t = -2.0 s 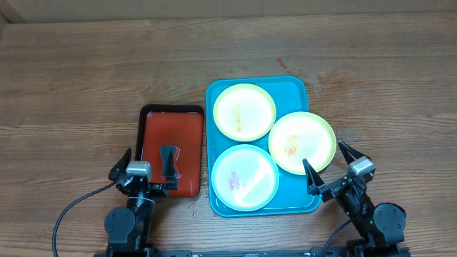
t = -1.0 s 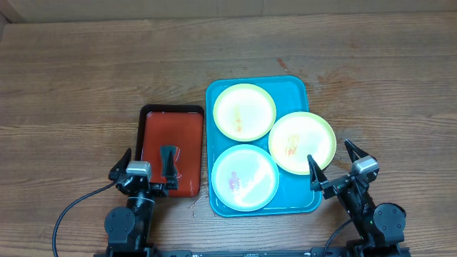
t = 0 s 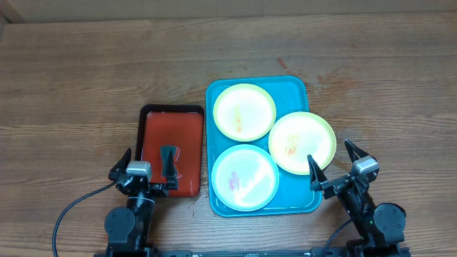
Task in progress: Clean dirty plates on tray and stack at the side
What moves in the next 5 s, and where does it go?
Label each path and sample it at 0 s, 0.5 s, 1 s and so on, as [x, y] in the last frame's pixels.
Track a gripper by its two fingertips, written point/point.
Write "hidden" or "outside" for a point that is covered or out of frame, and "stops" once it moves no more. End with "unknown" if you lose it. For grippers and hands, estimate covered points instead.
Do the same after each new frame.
robot's left gripper: [131, 150]/[170, 152] [127, 147]/[166, 149] [140, 143]/[179, 152] [136, 146]/[176, 152] [141, 149]/[179, 151] [147, 167]/[170, 158] [168, 163]/[169, 163] [159, 166]/[175, 160] [170, 174]/[170, 174] [159, 163]/[179, 157] [175, 160]/[176, 160]
robot's right gripper: [310, 156]/[344, 142] [309, 156]/[344, 142] [302, 164]/[333, 147] [315, 150]/[350, 142] [284, 158]/[310, 155] [282, 166]/[303, 166] [277, 168]/[295, 166] [275, 169]/[292, 167] [275, 169]/[292, 167] [277, 167]/[295, 167] [275, 177]/[289, 175]

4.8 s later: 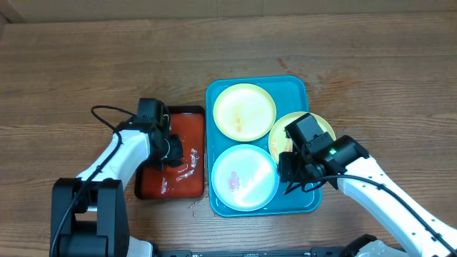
light blue plate: [245, 178] [245, 178] [247, 172] [248, 166] [250, 161] [254, 159] [256, 157] [256, 157] [255, 156] [258, 151] [254, 155]
yellow plate: [302, 143] [302, 143] [305, 139] [308, 135] [311, 132] [315, 131] [318, 130] [318, 130] [316, 131] [321, 129] [323, 130]
yellow plate: [244, 112] [244, 112] [245, 107] [246, 103] [248, 99] [251, 97] [254, 96] [254, 96] [253, 95] [259, 90] [259, 90]
sponge with dark scouring pad: [174, 155] [174, 155] [201, 155] [229, 155] [247, 154] [252, 150] [259, 152] [267, 168] [239, 163] [258, 145] [244, 151]
robot's left gripper: [174, 158]/[175, 157] [173, 153]/[174, 153] [174, 135]/[174, 135] [223, 142]/[223, 142] [249, 158]/[250, 158] [225, 161]/[225, 161] [268, 154]/[268, 154] [262, 173]/[262, 173] [230, 165]/[230, 165] [261, 146]/[261, 146] [251, 155]/[252, 155]
robot's right gripper: [279, 173]/[293, 173] [273, 180]/[285, 179] [274, 176]/[277, 176] [281, 164]/[281, 164] [283, 165]/[283, 165] stops

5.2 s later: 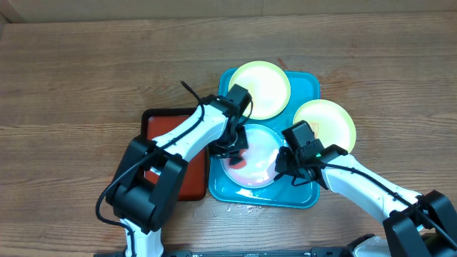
light blue plate: [253, 156] [253, 156] [254, 158] [248, 153] [213, 129] [193, 127] [187, 127] [180, 131] [180, 131] [181, 131] [190, 123]
sponge with dark scouring pad: [238, 153] [205, 146] [179, 157] [181, 166] [181, 166] [181, 166] [181, 166] hidden hidden hidden [181, 166]
robot's left gripper: [229, 155]/[230, 155] [216, 146]/[216, 146] [176, 163]/[176, 163] [152, 150]/[177, 141] [108, 139]/[146, 117] [110, 147]/[148, 125] stops
robot's right gripper: [285, 164]/[285, 164] [285, 165]/[285, 165] [285, 165]/[286, 165] [290, 154]/[290, 154] [241, 119]/[241, 119] [229, 123]/[229, 123] [221, 127]/[221, 127] [216, 130]/[216, 130] [216, 130]/[216, 130] [216, 130]/[216, 130] [224, 126]/[224, 126]

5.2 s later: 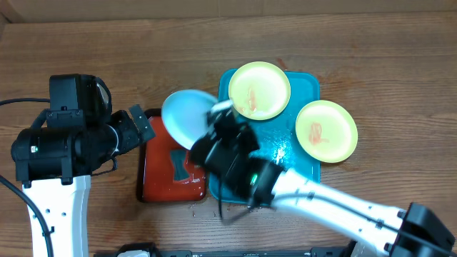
light blue plate: [193, 120] [311, 118] [409, 118] [395, 128] stops
yellow plate: [326, 131] [326, 131] [326, 131] [326, 131] [326, 131] [321, 126] [297, 136] [271, 152] stops
robot's left gripper: [111, 147]/[149, 125] [111, 147]/[148, 125] [111, 147]/[149, 125] [111, 147]/[149, 125] [111, 147]/[149, 125] [111, 147]/[149, 125] [111, 147]/[149, 125] [112, 145]/[149, 123] [160, 150]/[177, 146] [182, 158]/[183, 158] [167, 154]/[191, 148]
robot's right gripper: [236, 117]/[236, 117] [359, 90]/[359, 90] [425, 151]/[425, 151] [394, 135]/[405, 151] [350, 129]/[366, 139] [348, 144]/[348, 144] [323, 150]/[323, 150] [300, 153]/[306, 155] [305, 137]/[313, 138] stops

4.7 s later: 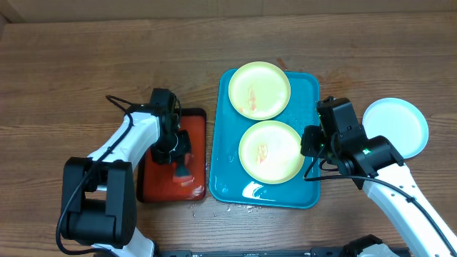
yellow plate: [271, 152] [271, 152] [271, 152] [271, 152] [270, 152] [267, 150] [265, 149] [262, 149] stops
sponge with dark scouring pad: [181, 166] [181, 166] [180, 169] [177, 150] [173, 136] [224, 125] [241, 145] [253, 139] [265, 148] [270, 149] [272, 147]
robot's left gripper: [181, 159]/[182, 159] [170, 157]/[190, 152] [180, 170]/[180, 170] [177, 149]/[177, 149] [173, 134]/[174, 134] [238, 124]/[238, 124] [250, 150]/[250, 150] [248, 138]/[248, 138] [272, 149]/[273, 149] [231, 151]/[231, 151] [266, 134]/[266, 134]
robot's right gripper: [305, 138]/[314, 139] [308, 140]/[317, 141] [305, 135]/[322, 138] [303, 138]/[317, 139] [298, 151]/[300, 152] [297, 152]/[297, 152] [295, 152]/[295, 152] stops

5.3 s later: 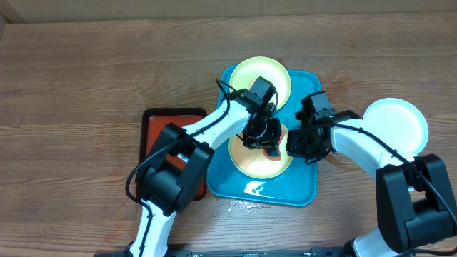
yellow plate: [261, 147] [261, 147] [261, 147] [261, 147] [261, 147] [261, 147] [261, 147] [263, 141] [238, 135] [189, 136] [177, 134]
sponge with dark scouring pad: [273, 145] [250, 161] [246, 137] [277, 146] [263, 159] [230, 159] [194, 156] [180, 156] [179, 157] [179, 158] hidden
robot's left gripper: [276, 148]/[277, 148] [246, 167]/[246, 166] [245, 138]/[245, 137] [281, 149]/[281, 149] [264, 163]/[264, 163] [229, 149]/[229, 149] [183, 141]/[183, 141] [172, 159]/[183, 156] [143, 126]/[168, 115] [114, 125]/[155, 106] [111, 131]/[152, 112]
robot's right gripper: [292, 153]/[292, 153] [292, 153]/[292, 153] [292, 153]/[292, 153] [292, 153]/[292, 153] [292, 153]/[292, 153] [292, 153]/[292, 153] [292, 154]/[292, 154] [293, 155]/[293, 155] [284, 119]/[284, 119] [219, 127]/[219, 127] [220, 121]/[220, 121]

